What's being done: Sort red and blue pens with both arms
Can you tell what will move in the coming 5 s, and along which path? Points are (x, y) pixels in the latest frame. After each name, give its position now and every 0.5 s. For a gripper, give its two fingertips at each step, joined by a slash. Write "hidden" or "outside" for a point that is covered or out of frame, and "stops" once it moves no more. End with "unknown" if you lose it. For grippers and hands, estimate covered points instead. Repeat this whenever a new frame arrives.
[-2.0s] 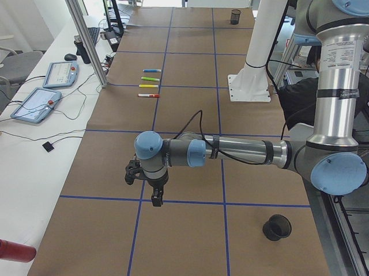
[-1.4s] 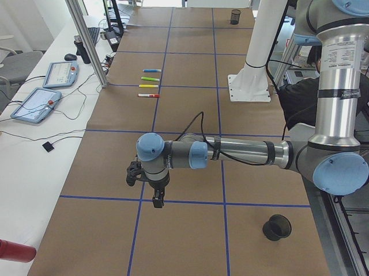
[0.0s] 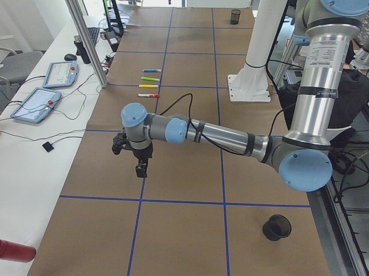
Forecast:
robot's left gripper: (145, 177)/(150, 159) (130, 142)/(138, 128) (130, 120)/(137, 108) (142, 101)/(146, 92) (147, 98)/(150, 89) (150, 99)/(153, 91) (151, 99)/(153, 92) (152, 99)/(154, 93) (154, 99)/(155, 93) stops
robot's right gripper: (171, 7)/(170, 1) (164, 17)/(164, 11) (163, 27)/(163, 22) (160, 34)/(161, 29) (157, 36)/(159, 31) (157, 39)/(158, 34) stops

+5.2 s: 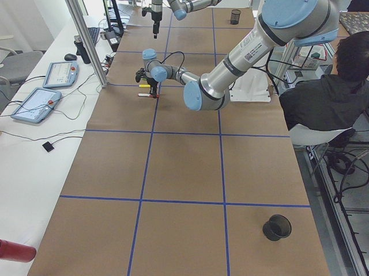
red and white marker pen: (149, 95) (144, 92) (140, 91) (138, 96) (136, 101) (136, 102) (136, 102) (136, 102) (135, 103) (134, 104) (132, 106)
blue marker pen: hidden hidden hidden hidden (152, 71) (152, 71) (152, 71) (152, 71) (151, 68) (150, 65) (150, 61)
robot's left gripper: (155, 99)/(155, 96) (152, 94)/(152, 93) (143, 93)/(144, 91) (138, 98)/(138, 96) (142, 105)/(142, 103) (144, 105)/(144, 102) (144, 105)/(144, 103) (144, 105)/(144, 103) (144, 105)/(144, 103) (143, 105)/(144, 103) (139, 110)/(140, 107)
robot's right gripper: (156, 40)/(158, 36) (156, 40)/(158, 36) (156, 48)/(158, 43) (154, 61)/(156, 55) (153, 68)/(154, 63) (155, 71)/(155, 66) (156, 73)/(156, 69) (157, 74)/(157, 70) (157, 73)/(157, 72) (155, 71)/(155, 70) (156, 61)/(156, 60)

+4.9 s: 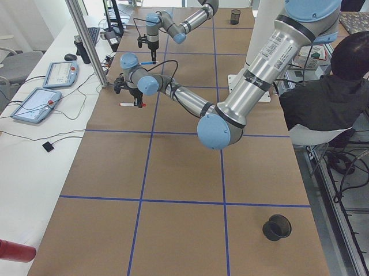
red and white marker pen: (133, 105) (131, 113) (129, 121) (127, 129) (142, 146) (157, 163) (169, 174) (171, 167) (171, 164) (171, 160) (170, 158)
blue marker pen: (149, 63) (156, 50) (163, 37) (169, 25) (185, 16) (200, 8) (213, 1) (225, 1) (232, 2) (236, 3) (237, 4)
robot's left gripper: (140, 109)/(140, 107) (140, 107)/(141, 105) (139, 114)/(140, 112) (134, 134)/(136, 132) (151, 162)/(153, 159) (170, 183)/(171, 180) (179, 179)/(181, 176) (181, 172)/(183, 169) (181, 169)/(182, 166) (181, 166)/(182, 163) (180, 164)/(181, 161)
robot's right gripper: (155, 63)/(155, 62) (161, 49)/(161, 47) (166, 34)/(165, 33) (175, 26)/(174, 24) (187, 17)/(186, 15) (203, 9)/(203, 8) (220, 1)/outside (230, 0)/outside (238, 1)/(238, 0) (241, 2)/(241, 1) (242, 3)/(242, 2)

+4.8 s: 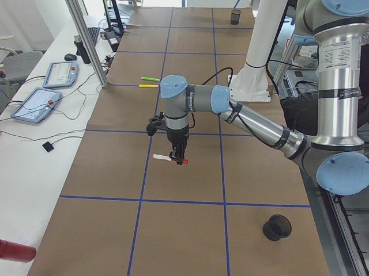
red and white marker pen: (170, 159) (170, 158) (169, 158) (168, 157) (169, 158) (181, 171) (201, 191) (220, 211) hidden hidden hidden
blue marker pen: (237, 3) (238, 4) (239, 6) (238, 11) (237, 15) stops
robot's left gripper: (180, 164)/(181, 162) (179, 164)/(181, 161) (179, 164)/(180, 161) (178, 163)/(179, 160) (178, 163)/(179, 160) (185, 171)/(186, 167) (202, 189)/(203, 186) (229, 211)/(229, 207) (255, 211)/(253, 207) (269, 207)/(266, 203) (284, 202)/(280, 199)
robot's right gripper: (241, 2)/(241, 2) (242, 3)/(242, 3) (243, 5)/(243, 4) (242, 6)/(242, 4) (234, 6)/(236, 2) (221, 7)/(222, 2) (206, 9)/(207, 2) (190, 9)/(193, 3) (179, 13)/(182, 8) (175, 16)/(178, 11) (173, 18)/(177, 14)

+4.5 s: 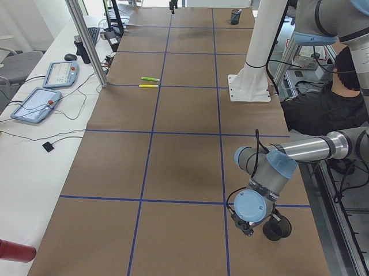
robot's left gripper: (270, 207)/(267, 203) (284, 202)/(280, 199) (291, 200)/(287, 198) (293, 201)/(289, 199) (291, 203)/(287, 202) (289, 205)/(282, 203) (287, 212)/(264, 204) (253, 222)/(232, 207) (196, 215)/(183, 193) (157, 189)/(153, 168) (150, 190)/(151, 169)

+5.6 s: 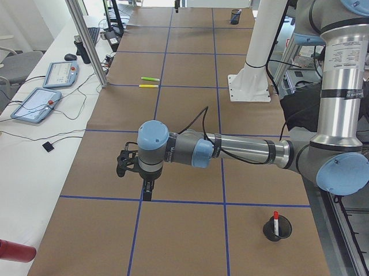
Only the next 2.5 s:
robot's left gripper: (147, 197)/(150, 176) (152, 202)/(156, 181) (153, 202)/(156, 181) (157, 203)/(159, 182) (159, 205)/(160, 183) (159, 206)/(161, 185)
robot's right gripper: (178, 16)/(180, 10) (183, 11)/(185, 7) stops

